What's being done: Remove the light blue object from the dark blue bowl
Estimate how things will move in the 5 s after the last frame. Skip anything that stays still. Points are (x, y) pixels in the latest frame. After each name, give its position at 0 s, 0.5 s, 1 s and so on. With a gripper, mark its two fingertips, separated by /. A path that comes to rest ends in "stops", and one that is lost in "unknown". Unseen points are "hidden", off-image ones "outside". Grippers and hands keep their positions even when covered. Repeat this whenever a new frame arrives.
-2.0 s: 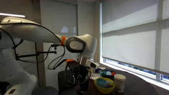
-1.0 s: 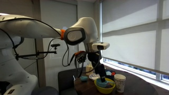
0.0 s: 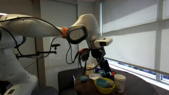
gripper: (109, 77)/(103, 70) (125, 76)/(116, 70) (126, 73)/(116, 69) (121, 68)/(112, 66) (115, 67)/(107, 67) (114, 72)/(106, 72) (114, 71)/(106, 71) (112, 72)/(104, 71) (114, 74)/(106, 73) (114, 74)/(109, 73) (112, 72)/(111, 72)

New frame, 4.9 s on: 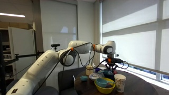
light blue packet: (110, 73) (110, 73) (110, 73) (110, 73) (110, 73) (110, 73) (114, 69) (119, 71) (125, 75) (130, 78) (132, 82)
gripper: (112, 73)/(110, 73) (114, 72)/(109, 72) (115, 71)/(108, 71) (113, 73)/(107, 73) (113, 74)/(107, 74) (113, 74)/(108, 74) (116, 67)/(112, 68) (121, 68)/(116, 68) (128, 75)/(122, 74) (131, 75)/(125, 74) (134, 80)/(128, 77)

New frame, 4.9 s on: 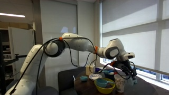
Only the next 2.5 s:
light blue packet: (133, 81) (128, 86) (128, 88) (134, 93) (132, 94) (131, 94)
gripper: (135, 79)/(129, 77) (130, 85)/(126, 82) (130, 87)/(126, 83) (138, 94)/(135, 88) outside/(132, 93) outside/(135, 88)

